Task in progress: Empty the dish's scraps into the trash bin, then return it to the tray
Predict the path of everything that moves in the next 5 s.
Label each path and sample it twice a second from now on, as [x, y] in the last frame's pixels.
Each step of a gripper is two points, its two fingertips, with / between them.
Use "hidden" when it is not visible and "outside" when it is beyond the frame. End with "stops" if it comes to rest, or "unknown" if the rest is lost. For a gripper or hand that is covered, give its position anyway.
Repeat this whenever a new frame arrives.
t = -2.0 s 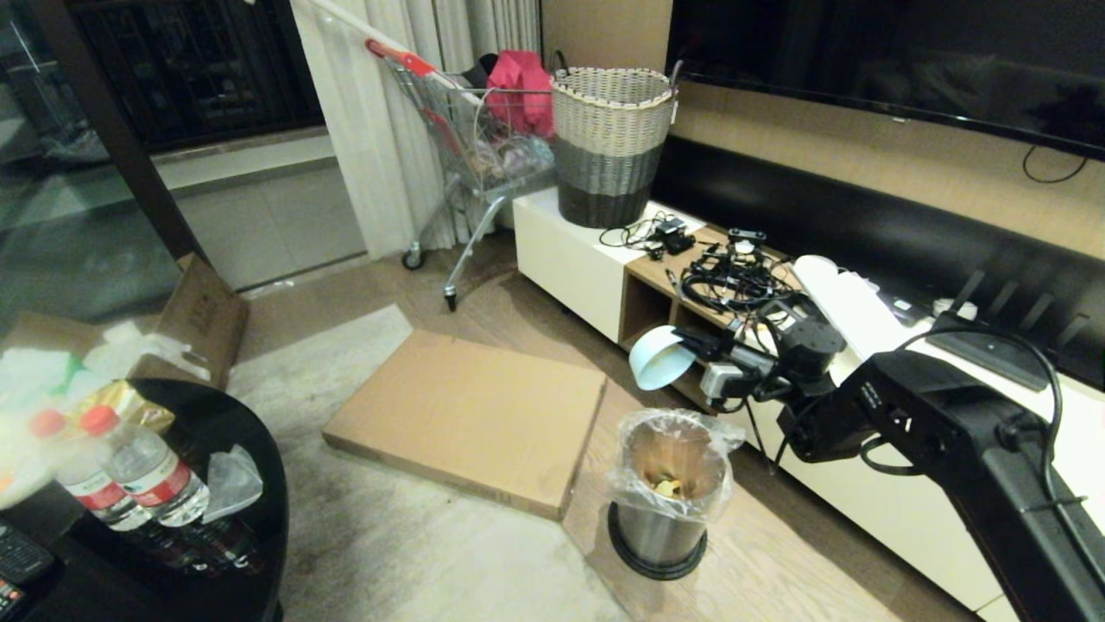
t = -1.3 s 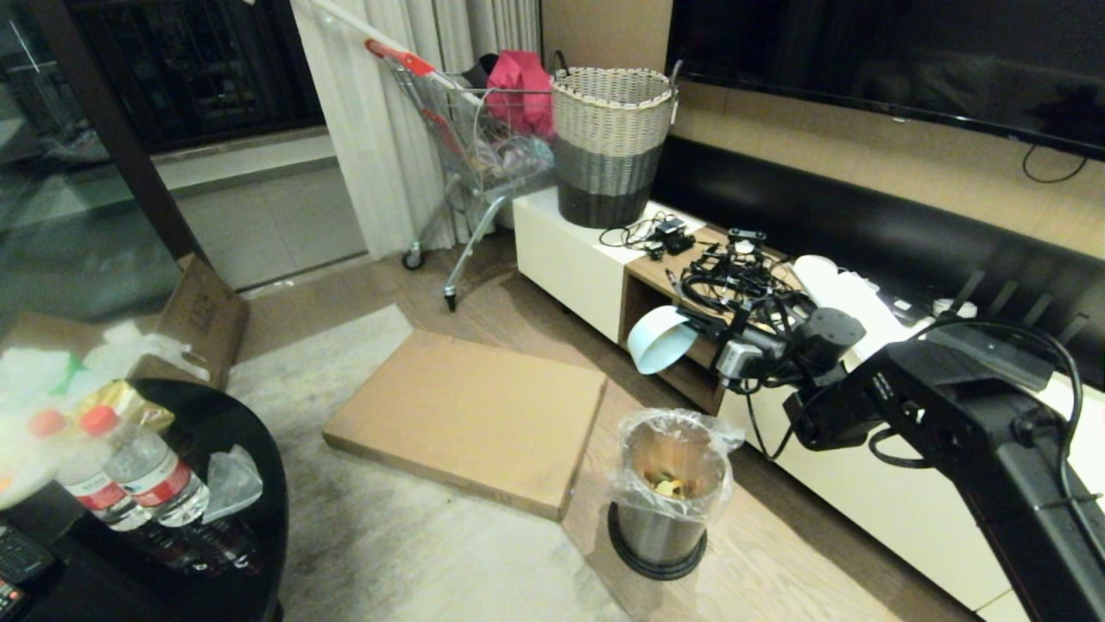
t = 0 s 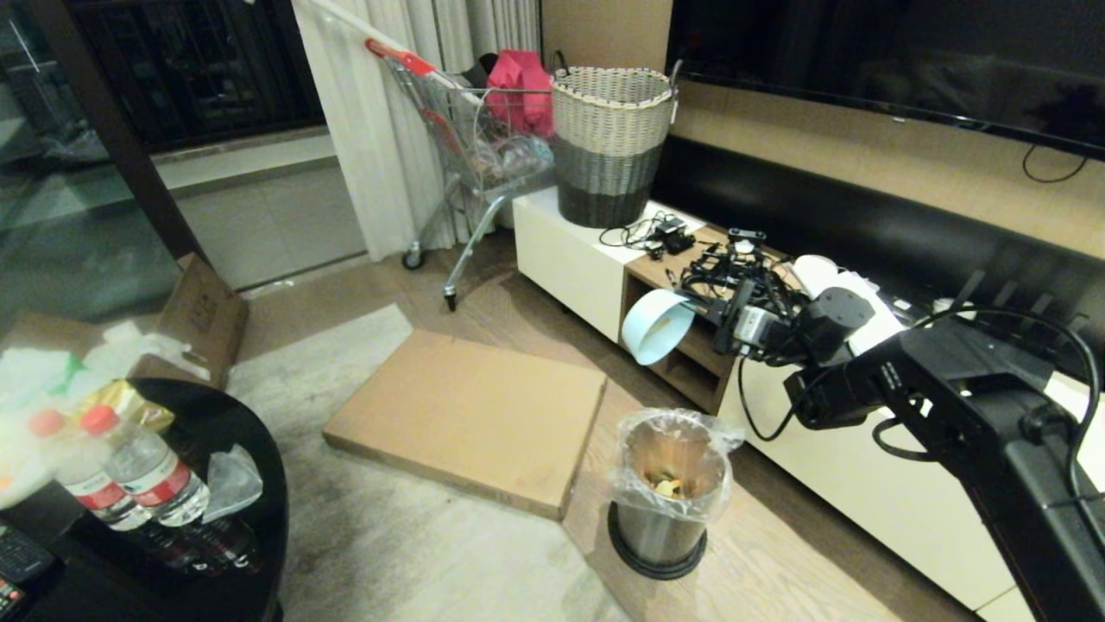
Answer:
light blue bowl: [658, 327] [669, 297] [680, 268] [684, 248] [675, 245] [677, 283] [709, 321] [765, 392] [845, 468] [948, 546] [1027, 620]
robot's right gripper: [677, 293]/[678, 292] [686, 257]/[687, 255] [702, 238]/[703, 236] [712, 205]/[713, 203] [706, 209]/[707, 208] [707, 249]/[707, 248] [734, 293]/[735, 293] [787, 369]/[788, 369] [888, 464]/[890, 464] [1004, 544]/[1006, 544] outside

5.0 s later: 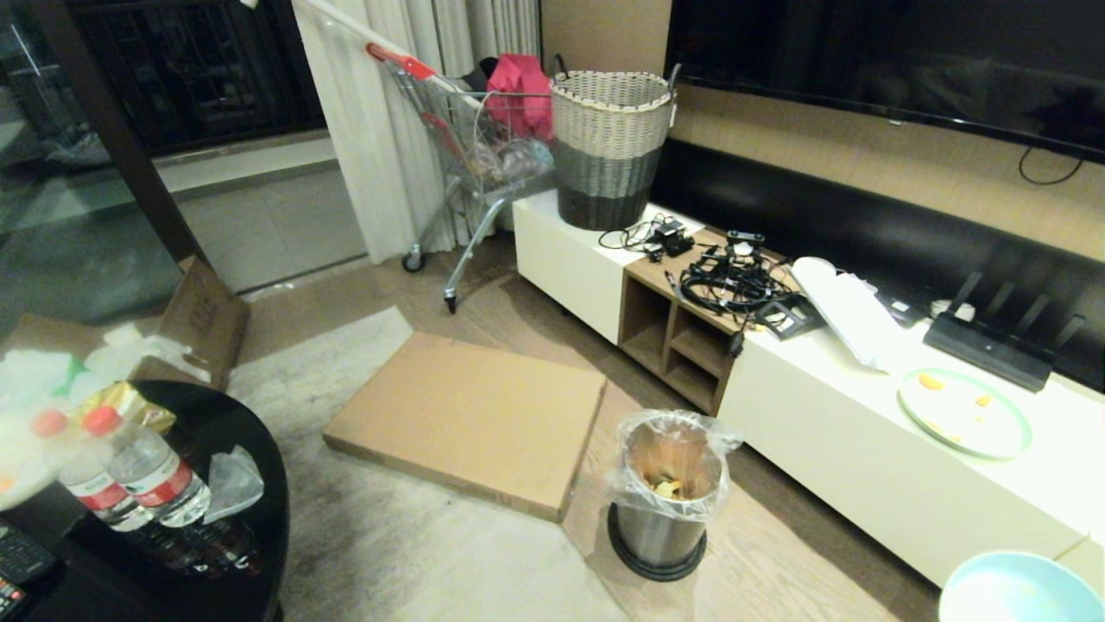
light blue bowl: [1027, 620] [1040, 620] [1052, 620] [1064, 620] stops

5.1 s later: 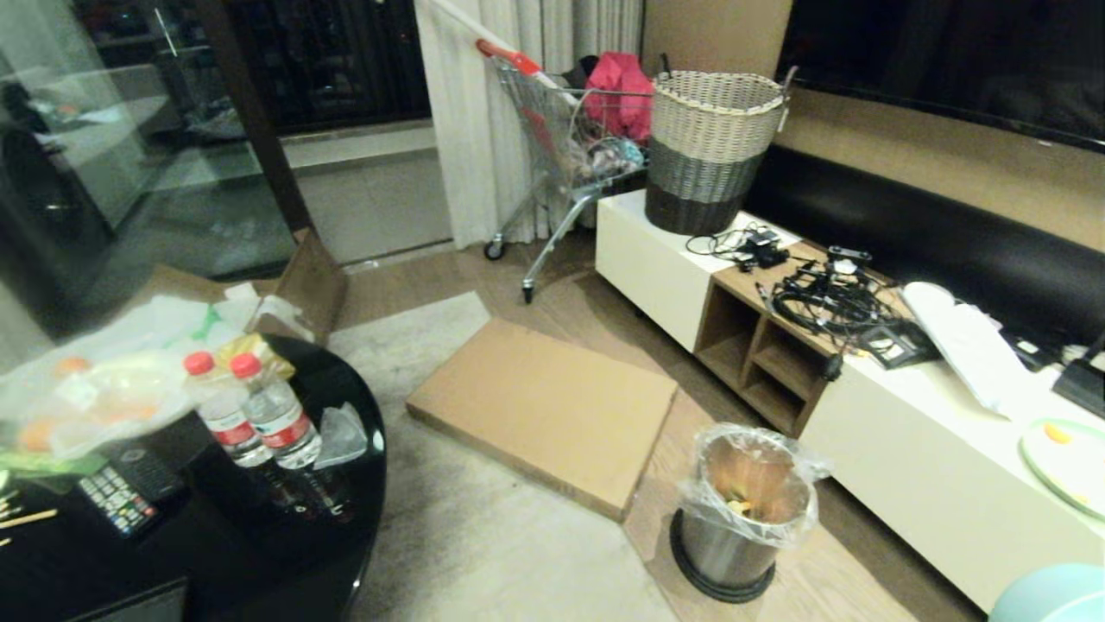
light blue bowl: [1067, 620] [1067, 620] [1067, 620] [1067, 620] [1067, 620] [1067, 620] [1067, 620] [1072, 620] [1080, 620] [1029, 582] [829, 453]
robot's right gripper: outside outside outside outside outside outside outside outside outside [1087, 517]/[1089, 514] [854, 386]/[855, 384]

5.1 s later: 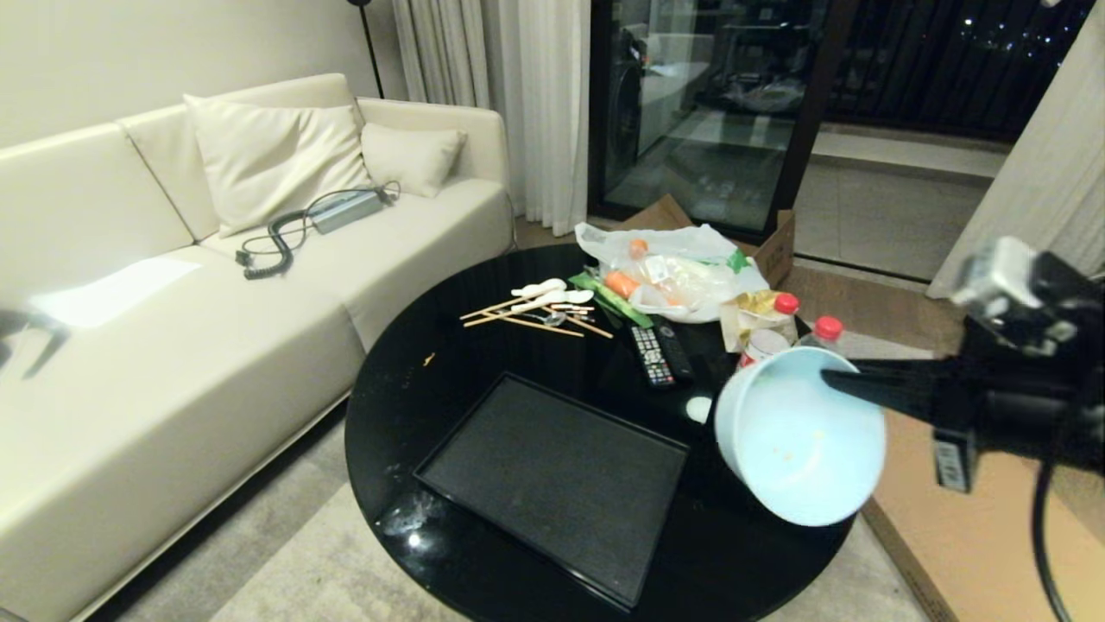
light blue bowl: [801, 435] [674, 460] [571, 466] [555, 435] [575, 437] [583, 440] stops
robot's right gripper: [820, 373]/[821, 371] [657, 397]/[658, 396] [615, 459]/[617, 460] [593, 430]/[595, 431] [612, 436]/[613, 436] [619, 441]/[621, 441] [603, 432]/[639, 442] [608, 389]/[663, 404] [692, 384]/[745, 384] [824, 378]/[826, 378] [971, 475]/[974, 475]

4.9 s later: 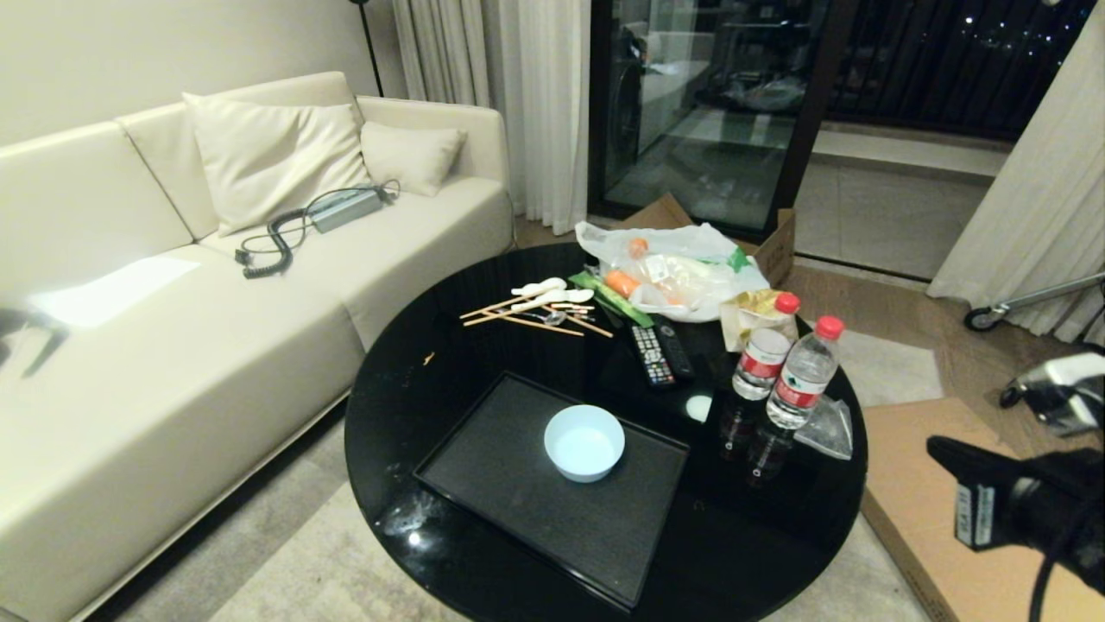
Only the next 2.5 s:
robot's right gripper: [927, 443]/[929, 443] [1075, 552]/[1077, 551] outside outside stops

